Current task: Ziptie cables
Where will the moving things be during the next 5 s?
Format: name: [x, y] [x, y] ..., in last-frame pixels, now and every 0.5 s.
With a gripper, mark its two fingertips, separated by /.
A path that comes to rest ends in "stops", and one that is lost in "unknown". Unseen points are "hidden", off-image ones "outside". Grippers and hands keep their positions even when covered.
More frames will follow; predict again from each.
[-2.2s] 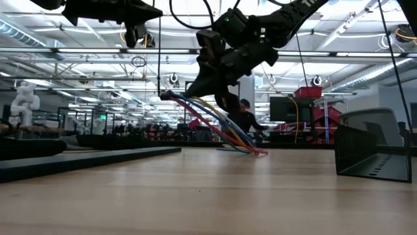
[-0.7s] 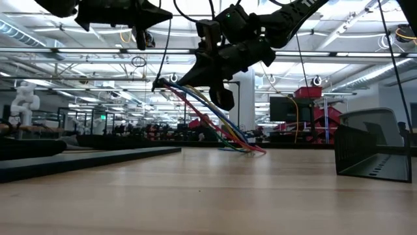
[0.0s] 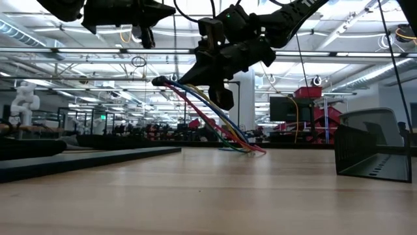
bundle of multicolored cables: [212, 117] [217, 122] [217, 122] [214, 119] [212, 117] [211, 115] [209, 114] [208, 113] [201, 102] [197, 99] [194, 95]
black zip tie: [175, 39] [156, 40] [159, 39] [162, 39] [162, 38] [163, 32] [167, 31] [167, 34] [163, 27] [167, 27] [170, 26]
robot's left gripper: [176, 11]/[176, 11] [162, 22]/[162, 22] [162, 19]/[162, 19] [165, 16]/[165, 16] [168, 20]/[168, 20] [171, 7]/[171, 7] [173, 13]/[173, 13] [174, 17]/[174, 17] [175, 14]/[175, 14] [178, 14]/[178, 14] [182, 11]/[182, 11]
robot's right gripper: [179, 83]/[179, 83] [185, 94]/[185, 94] [182, 90]/[182, 90] [182, 89]/[182, 89] [180, 81]/[180, 81] [179, 80]/[179, 80] [178, 77]/[178, 77] [178, 74]/[178, 74] [170, 54]/[170, 54] [168, 43]/[168, 43] [164, 32]/[164, 32]

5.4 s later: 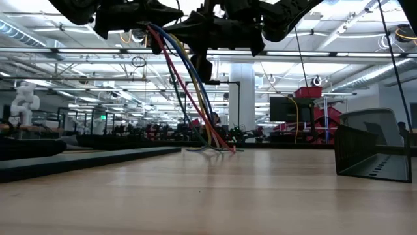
bundle of multicolored cables: [192, 92] [190, 91] [186, 88] [184, 86] [184, 87] [184, 88] [185, 89] [189, 124] [188, 108] [209, 103] [180, 120]
black zip tie: [173, 26] [173, 24] [170, 18] [167, 18] [166, 27] [165, 37] [160, 64] [180, 116] [175, 84] [212, 80] [176, 109]
robot's left gripper: [183, 14]/[183, 14] [185, 17]/[184, 12] [185, 9]/outside outside outside outside outside [144, 21]/[142, 4] [142, 21]/[140, 4] [143, 12]/outside outside
robot's right gripper: [162, 31]/[162, 31] [162, 30]/[162, 30] [160, 17]/[160, 17] [160, 17]/[160, 17] [162, 20]/[162, 20] [162, 20]/[162, 20] [163, 23]/[163, 23] [175, 90]/[175, 90] [174, 57]/[174, 57] [210, 51]/[210, 51] [167, 79]/[167, 79]

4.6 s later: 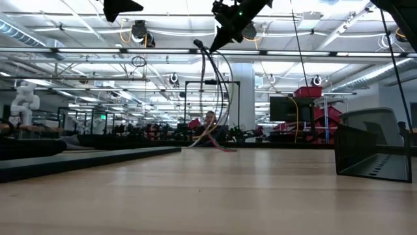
bundle of multicolored cables: [212, 102] [175, 123] [162, 139] [158, 142] [154, 144] [151, 145] [151, 145] [151, 145] [150, 145] [148, 145] [146, 145]
black zip tie: [217, 80] [169, 114] [160, 138] [156, 140] [151, 141] [149, 142] [149, 142] [149, 142] [148, 142] stops
robot's left gripper: [143, 9]/outside outside outside outside [107, 60]/[105, 41] [114, 97]/[116, 77] [106, 116]/[111, 98] [106, 120]/[111, 105] [106, 122]/[111, 109] stops
robot's right gripper: [210, 51]/[210, 51] [158, 87]/[158, 87] [134, 123]/[134, 123] [127, 123]/[134, 129] [170, 89]/[176, 92] [146, 99]/[153, 108] [148, 113]/[153, 123] [134, 129]/[142, 138] [137, 137]/[145, 145] [131, 137]/[135, 144] [123, 124]/[126, 131]

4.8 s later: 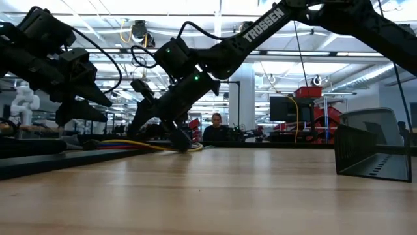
robot's left gripper: [106, 123]/[110, 109] [107, 121]/[112, 107] [109, 118]/[112, 102] [132, 40]/[130, 19] [134, 16]/outside [129, 13]/outside outside outside outside stops
robot's right gripper: [128, 133]/[132, 140] [132, 121]/[137, 127] [155, 110]/[158, 110] [150, 126]/[151, 125] [126, 128]/[129, 128] [127, 133]/[131, 133] [135, 127]/[138, 127] [127, 138]/[129, 138] [122, 135]/[124, 135] [116, 134]/[118, 134] [118, 143]/[120, 142]

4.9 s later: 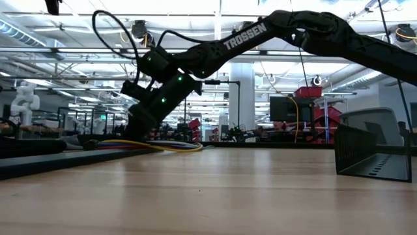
bundle of multicolored cables: [146, 145] [146, 145] [152, 136] [158, 128] [152, 140] [152, 145] [152, 144] [152, 138] stops
black zip tie: [145, 142] [145, 142] [155, 119] [166, 97] [168, 132] [173, 142] [171, 140] [157, 121] [162, 123] [160, 122] [157, 120]
robot's left gripper: outside outside outside [98, 10]/outside [101, 28]/[104, 11] [109, 90]/[113, 74] [109, 85]/[109, 84] [107, 92]/[107, 92] [104, 117]/[104, 117] [107, 124]/[111, 113] [112, 117]/[116, 104]
robot's right gripper: [117, 142]/[120, 142] [120, 155]/[121, 155] [129, 125]/[129, 125] [144, 87]/[144, 87] [153, 144]/[153, 144] [145, 132]/[145, 132] [143, 130]/[143, 130] [128, 108]/[128, 108] [137, 115]/[137, 115] [134, 113]/[134, 113] [124, 107]/[124, 107]

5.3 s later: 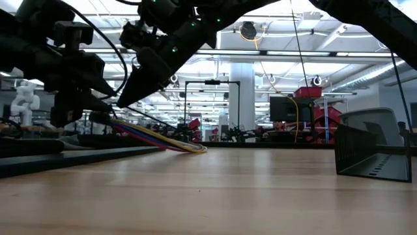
bundle of multicolored cables: [150, 137] [149, 137] [150, 135] [151, 132] [156, 126] [159, 120] [153, 126] [146, 137] [140, 146] stops
black zip tie: [152, 118] [155, 119] [159, 115] [162, 112] [162, 102] [160, 93] [162, 96] [168, 109] [168, 119] [147, 112] [121, 89]
robot's left gripper: [109, 113]/[112, 98] [106, 111]/[109, 95] [112, 91]/[112, 74] [116, 84]/[116, 68] [117, 92]/[117, 78] [127, 82]/[127, 69] [123, 81]/[123, 66] [101, 101]/[100, 87] [59, 114]/[59, 101] [60, 87]/[59, 70] [90, 45]/[87, 27]
robot's right gripper: [120, 103]/[120, 103] [126, 106]/[126, 106] [139, 105]/[139, 105] [138, 97]/[138, 97] [133, 81]/[133, 81] [128, 73]/[128, 73] [133, 70]/[133, 70] [151, 100]/[151, 100] [139, 99]/[139, 99] [123, 105]/[123, 105] [136, 95]/[136, 95]

